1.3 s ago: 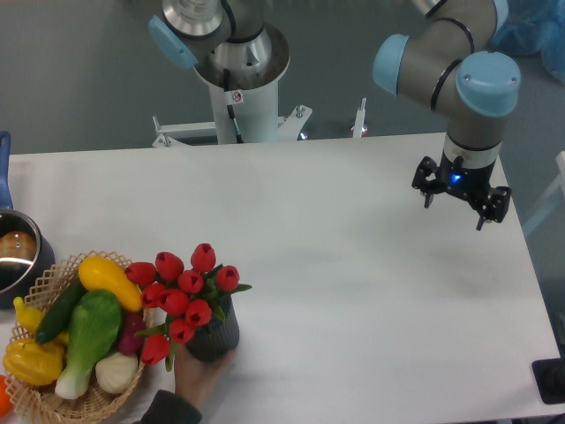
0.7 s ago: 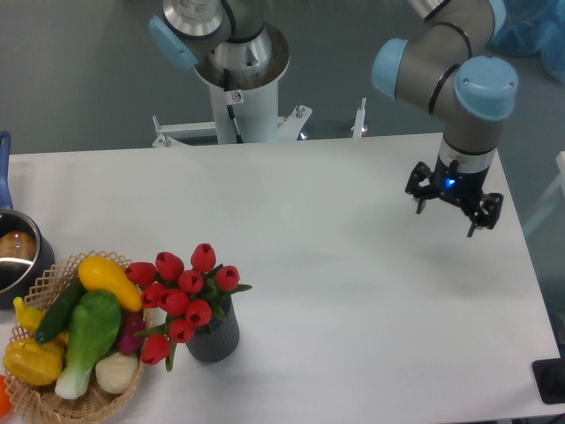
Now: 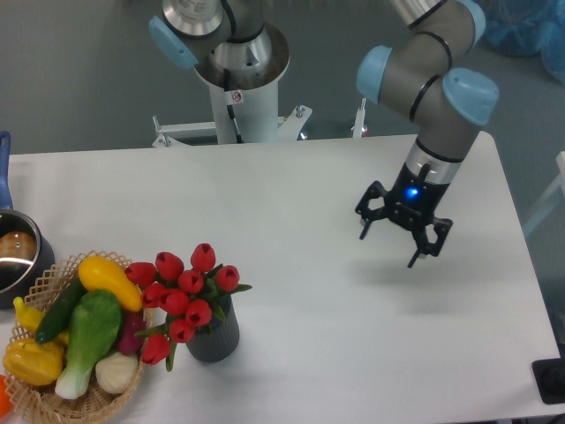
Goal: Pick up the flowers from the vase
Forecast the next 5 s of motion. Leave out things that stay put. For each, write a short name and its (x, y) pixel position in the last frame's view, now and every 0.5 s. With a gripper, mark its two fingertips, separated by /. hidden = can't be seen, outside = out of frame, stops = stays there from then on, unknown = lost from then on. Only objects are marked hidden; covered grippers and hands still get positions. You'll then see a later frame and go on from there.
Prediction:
red tulip bouquet: (185, 299) (185, 299) (185, 299) (185, 299) (185, 299) (179, 296) (183, 293) (201, 283) (221, 265) (247, 234) (302, 215)
gripper: (408, 265)/(364, 239) (355, 267)/(314, 238) (313, 280)/(270, 242) (260, 295)/(222, 251) (230, 304)/(195, 257) (198, 300)/(178, 269) (193, 284)/(193, 284) (211, 271)/(211, 271) (228, 254)/(228, 254) (253, 228)/(253, 228) (294, 200)/(294, 200)

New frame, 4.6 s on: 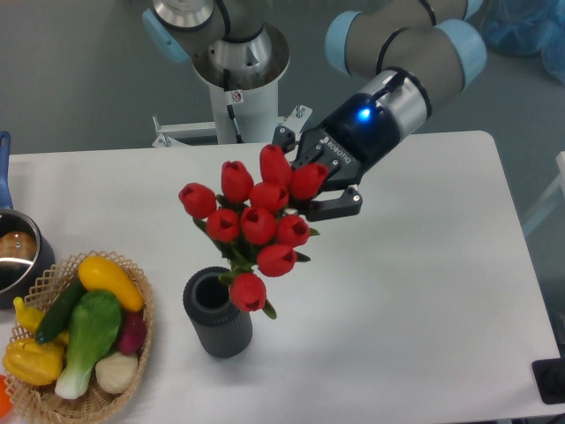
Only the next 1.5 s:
red tulip bouquet: (253, 226) (316, 212) (410, 229) (468, 248)
gripper: (258, 221)/(258, 221) (308, 201)/(308, 201) (423, 216)/(423, 216) (475, 235)/(475, 235)

